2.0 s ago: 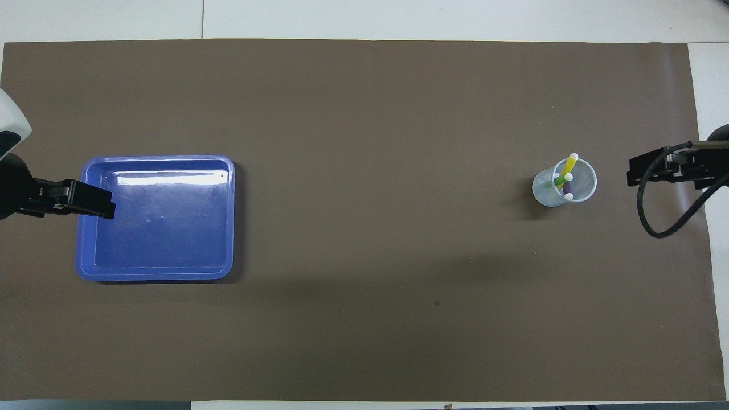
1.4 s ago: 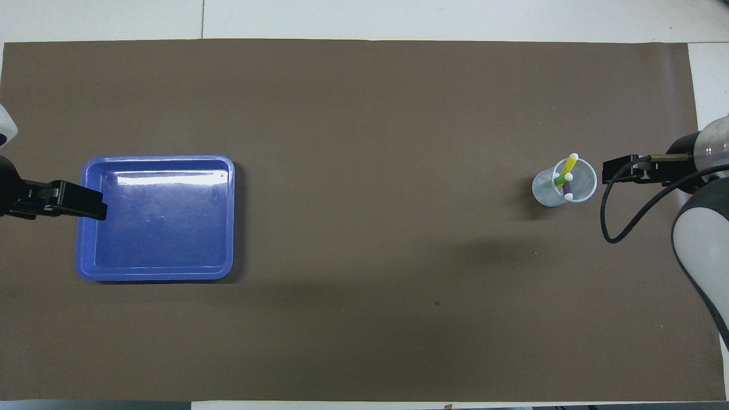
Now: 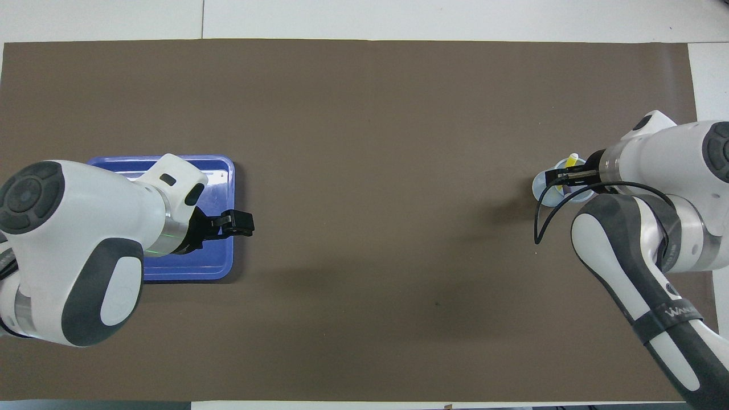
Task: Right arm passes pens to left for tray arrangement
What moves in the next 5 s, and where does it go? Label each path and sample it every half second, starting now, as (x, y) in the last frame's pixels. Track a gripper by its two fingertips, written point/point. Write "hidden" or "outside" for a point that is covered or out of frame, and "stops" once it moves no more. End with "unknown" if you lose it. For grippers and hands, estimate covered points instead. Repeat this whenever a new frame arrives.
green pen: (559, 182) (559, 182) (563, 182) (573, 182) (570, 177) (443, 169) (354, 201) (315, 237) (300, 247) stops
robot's left gripper: (243, 227)/(198, 239) (262, 243)/(217, 252) (262, 242)/(217, 252) (248, 216)/(207, 238) (242, 192)/(209, 229) (252, 173)/(235, 229) (257, 150)/(261, 216) (275, 190)/(287, 256) (274, 222)/(284, 285) (275, 228)/(286, 289) (274, 227)/(285, 283)
robot's right gripper: (584, 176)/(549, 179) (567, 177)/(555, 179) (570, 174)/(561, 175) (603, 175)/(593, 176) (571, 173)/(562, 172) (468, 168)/(462, 161) (381, 201)/(375, 192) (339, 235)/(332, 226) (323, 246)/(316, 237) stops

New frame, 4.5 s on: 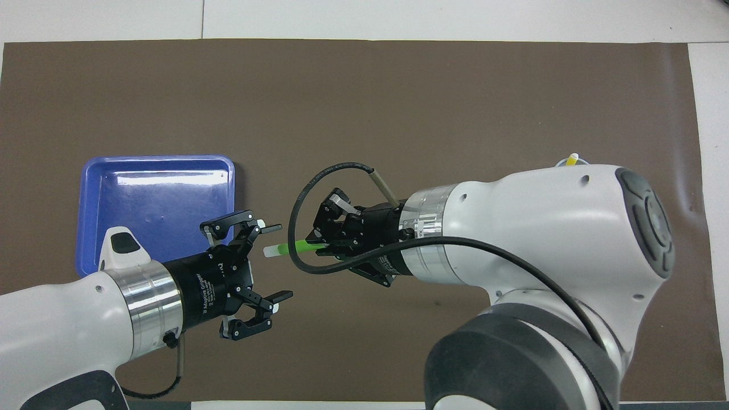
green pen: (298, 247) (296, 249) (294, 251) (284, 247) (272, 241) (260, 235) (226, 229) (186, 222) (177, 217) stops
robot's left gripper: (275, 228)/(286, 289) (274, 227)/(286, 283) (275, 228)/(286, 276) (282, 243)/(285, 254) (277, 240)/(280, 251) (250, 224)/(252, 235) (228, 224)/(223, 232) (184, 209)/(177, 211) (187, 200)/(179, 200) (190, 204)/(175, 204) (197, 204)/(159, 205)
robot's right gripper: (323, 246)/(316, 237) (322, 246)/(315, 237) (318, 250)/(311, 242) (316, 250)/(309, 242) (340, 248)/(319, 228) (440, 219)/(392, 191) (541, 190)/(489, 183) (604, 153)/(555, 155) (600, 144)/(560, 145) (590, 157)/(555, 159) (576, 158)/(567, 159)

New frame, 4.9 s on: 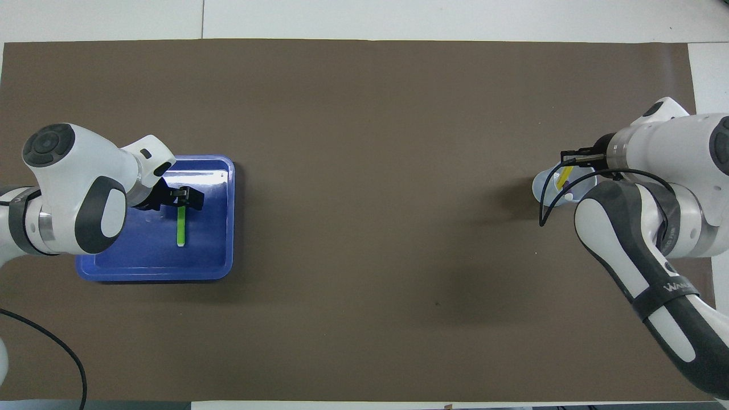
yellow pen: (565, 173) (566, 173) (576, 175) (548, 175) (494, 173) (385, 174) (330, 186) (288, 196) (276, 203) (264, 216) (261, 219)
robot's left gripper: (198, 205)/(160, 205) (190, 202)/(150, 204) (178, 191)/(135, 206) (181, 175)/(148, 218) (173, 157)/(155, 217) (162, 163)/(160, 232) (221, 179)/(229, 250) (256, 214)/(272, 283) (243, 194)/(264, 261) (249, 191)/(270, 253) (252, 199)/(266, 241)
robot's right gripper: (580, 158)/(564, 159) (576, 158)/(568, 158) (600, 144)/(592, 145) (628, 142)/(618, 142) (524, 155)/(516, 150) (422, 165)/(417, 155) (352, 188)/(348, 177) (329, 191)/(325, 180) (318, 199)/(314, 188) (304, 214)/(299, 203) (304, 214)/(299, 203)

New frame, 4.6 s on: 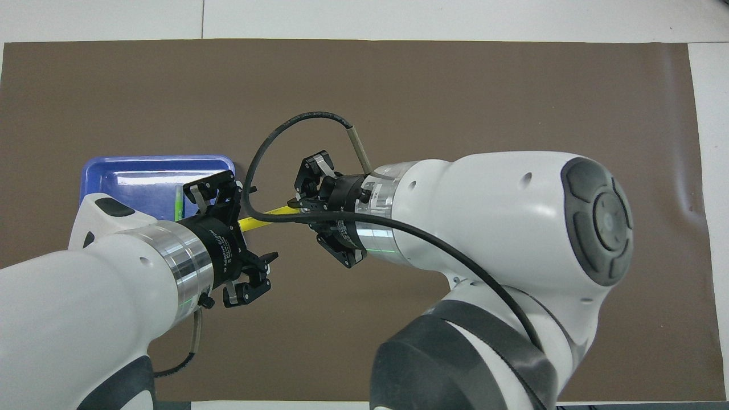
yellow pen: (261, 219) (261, 219) (260, 219) (259, 217) (258, 216) (221, 200) (183, 205) (141, 223) (137, 217) (142, 211) (145, 211)
robot's left gripper: (250, 192)/(270, 252) (253, 201)/(266, 239) (254, 202)/(264, 235) (257, 212)/(261, 223) (250, 208)/(254, 219) (215, 191)/(218, 203) (176, 195)/(174, 206) (138, 214)/(132, 219) (140, 212)/(133, 214) (149, 210)/(142, 211) (153, 209)/(131, 212)
robot's right gripper: (304, 214)/(299, 203) (304, 214)/(299, 203) (304, 214)/(299, 203) (304, 213)/(299, 202) (327, 213)/(311, 178) (434, 200)/(394, 161) (515, 199)/(465, 190) (569, 186)/(519, 195) (586, 180)/(540, 194) (585, 179)/(547, 190) (583, 180)/(551, 190)

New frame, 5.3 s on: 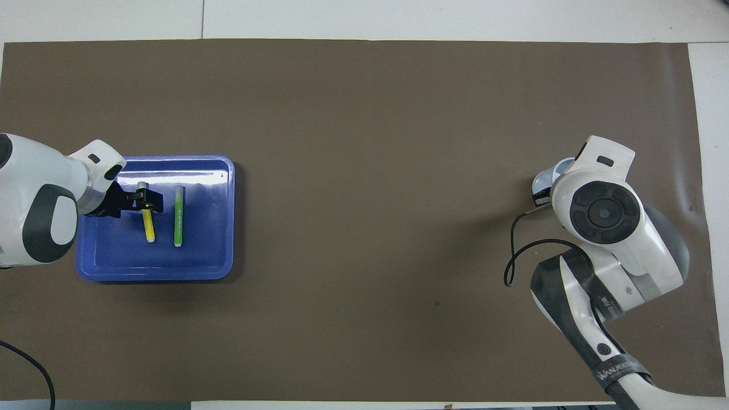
purple pen: hidden hidden hidden hidden (459, 194) (354, 201) (292, 220) (247, 233) (237, 240) (229, 247) (226, 249)
robot's left gripper: (158, 207)/(119, 212) (145, 201)/(103, 206) (132, 202)/(84, 213) (144, 197)/(102, 229) (159, 176)/(135, 231) (164, 172)/(149, 238) (189, 177)/(184, 249) (219, 216)/(223, 290) (223, 219)/(237, 288) (229, 226)/(239, 270) (225, 226)/(234, 267)
robot's right gripper: (575, 182)/(559, 187) (572, 180)/(564, 183) (599, 169)/(588, 172) (573, 185)/(563, 186) (472, 191)/(464, 186) (368, 210)/(362, 202) (306, 229)/(300, 218) (278, 240)/(273, 228) (270, 246)/(265, 235) (264, 254)/(258, 242) (264, 254)/(258, 242)

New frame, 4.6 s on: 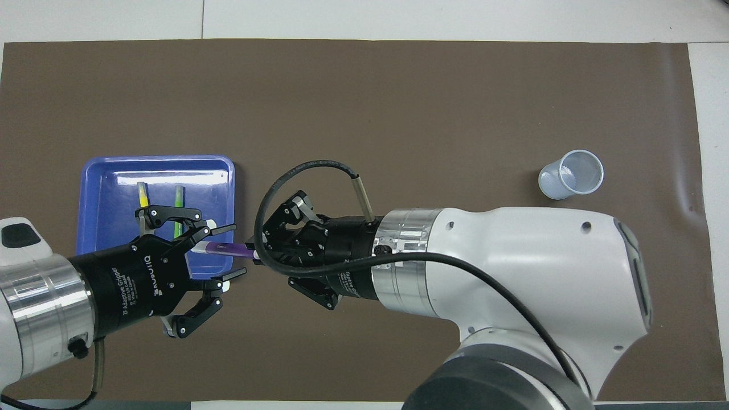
purple pen: (227, 249) (226, 249) (225, 249) (221, 247) (189, 245) (138, 245) (121, 239) (117, 227) (120, 225) stops
robot's left gripper: (230, 228)/(239, 268) (224, 227)/(234, 266) (229, 240)/(232, 253) (225, 239)/(228, 252) (174, 220)/(175, 232) (141, 234)/(137, 242) (124, 231)/(117, 235) (124, 220)/(116, 221) (123, 218)/(113, 220) (134, 211)/(94, 217) (138, 196)/(93, 198)
robot's right gripper: (264, 254)/(258, 242) (264, 254)/(258, 242) (264, 253)/(258, 241) (298, 259)/(272, 217) (410, 228)/(366, 191) (521, 194)/(472, 175) (620, 173)/(565, 170) (682, 171)/(620, 169) (695, 176)/(631, 173) (694, 181)/(630, 178) (685, 183)/(623, 180)

